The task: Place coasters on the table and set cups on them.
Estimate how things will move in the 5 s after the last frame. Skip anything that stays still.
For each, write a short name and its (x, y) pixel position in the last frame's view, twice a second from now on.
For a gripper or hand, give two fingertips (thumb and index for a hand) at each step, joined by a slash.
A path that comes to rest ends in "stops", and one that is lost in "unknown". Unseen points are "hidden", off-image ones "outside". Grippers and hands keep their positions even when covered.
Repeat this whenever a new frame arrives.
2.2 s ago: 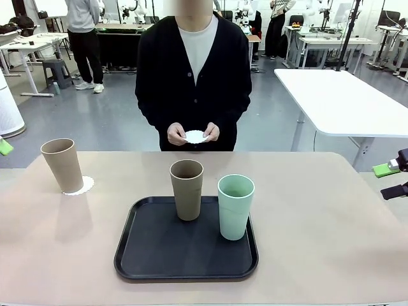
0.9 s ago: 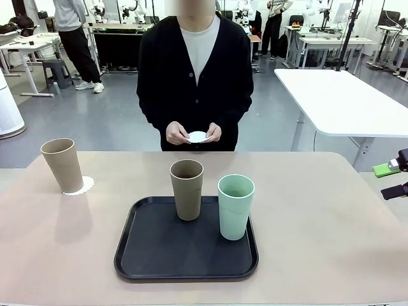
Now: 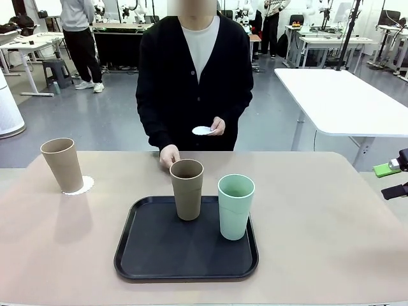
white scalloped coaster: (203, 131) (202, 131) (196, 132) (190, 133) (184, 134) (192, 133) (201, 131) (200, 129) stops
hand on the left: (178, 162)/(174, 168) (185, 153)/(179, 159) (183, 146)/(179, 152) (180, 139)/(178, 144) (177, 133)/(177, 137) (185, 131)/(184, 136) (193, 128)/(193, 133) (192, 127)/(192, 132) stops
hand on the right: (211, 129)/(208, 135) (209, 130)/(207, 135) (204, 131)/(202, 136) (198, 131)/(195, 136) (191, 132)/(189, 137) (200, 131)/(197, 136) (205, 129)/(206, 133) (204, 128)/(206, 132) stops
robot's left gripper: outside outside outside outside outside outside (3, 124)/outside (54, 150)/(48, 144) (86, 164)/(83, 149) (97, 165)/(94, 151) (97, 165)/(94, 151)

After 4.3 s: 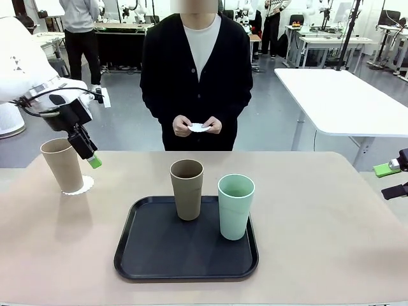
hand on the left: (191, 125)/(191, 130) (191, 125)/(191, 130) (191, 126)/(191, 131) (190, 132)/(188, 137) (189, 140)/(185, 144) outside outside outside outside outside outside
robot's left gripper: (96, 166)/(93, 152) (97, 165)/(94, 151) (106, 170)/(105, 155) (140, 174)/(146, 157) (133, 172)/(142, 156) (135, 172)/(144, 157) (136, 173)/(144, 156) (152, 180)/(156, 160) (158, 194)/(162, 173) (161, 197)/(165, 177) (167, 198)/(170, 179)

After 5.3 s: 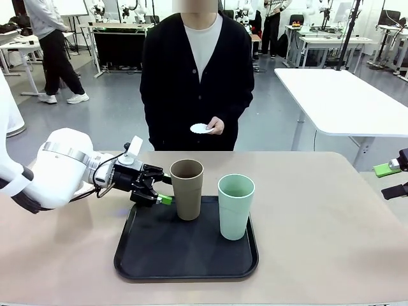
brown plastic cup: (187, 189) (187, 189) (187, 189) (187, 190) (188, 190) (186, 167) (184, 145) (185, 124) stops
robot's left gripper: (171, 201)/(175, 182) (176, 204)/(180, 184) (182, 206)/(187, 186) (187, 207)/(192, 187) (193, 199)/(195, 194) (189, 199)/(192, 184) (187, 155)/(190, 139) (188, 138)/(192, 123) (186, 138)/(191, 123) (184, 129)/(191, 118) (182, 135)/(195, 127)

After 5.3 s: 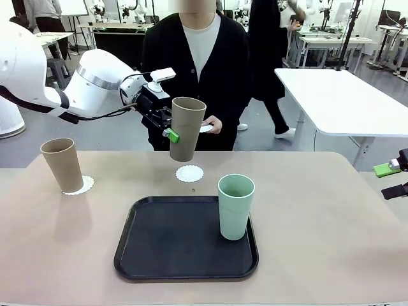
brown plastic cup: (186, 129) (187, 129) (184, 129) (185, 132) (186, 136) (187, 139) (187, 142) (188, 143) (189, 143) (190, 144) (193, 149)
robot's left gripper: (178, 139)/(194, 132) (179, 139)/(195, 132) (178, 140)/(193, 131) (175, 143)/(191, 134) (178, 148)/(193, 139) (182, 150)/(195, 140) (183, 151)/(196, 141) (182, 155)/(195, 146) (183, 153)/(197, 145) (185, 154)/(198, 146) (186, 159)/(200, 151)

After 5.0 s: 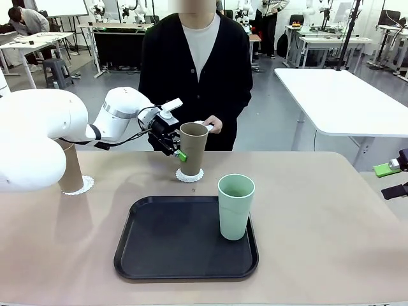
brown plastic cup: (193, 149) (193, 150) (193, 151) (192, 152) (190, 153) (188, 153) (187, 152) stops
robot's left gripper: (186, 159)/(200, 151) (187, 159)/(200, 149) (187, 162)/(200, 152) (186, 162)/(199, 152) (184, 162)/(198, 153) (184, 163)/(198, 153) (180, 161)/(194, 151) (176, 160)/(189, 151) (174, 161)/(187, 152) (169, 158)/(181, 149) (148, 131)/(159, 123)

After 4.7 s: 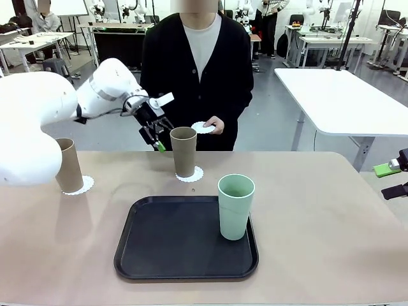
white scalloped coaster: (203, 128) (204, 128) (205, 128) (205, 128) (205, 128) (206, 129) (207, 129) (207, 129) (214, 129) (244, 138) (295, 175)
hand on the right: (203, 126)/(208, 133) (205, 126)/(209, 133) (207, 127)/(210, 133) (207, 127)/(210, 133) (207, 128)/(211, 133) (208, 128)/(212, 134) (209, 129)/(212, 135) (210, 129)/(213, 135) (217, 129)/(219, 135) (247, 136)/(250, 141) (291, 168)/(297, 168)
robot's left gripper: (163, 150)/(175, 142) (135, 120)/(145, 113) (103, 147)/(102, 135) (88, 161)/(84, 142) (93, 158)/(88, 140) (93, 158)/(88, 140) (70, 144)/(59, 142) (23, 137)/(23, 151) outside/(2, 156) outside outside

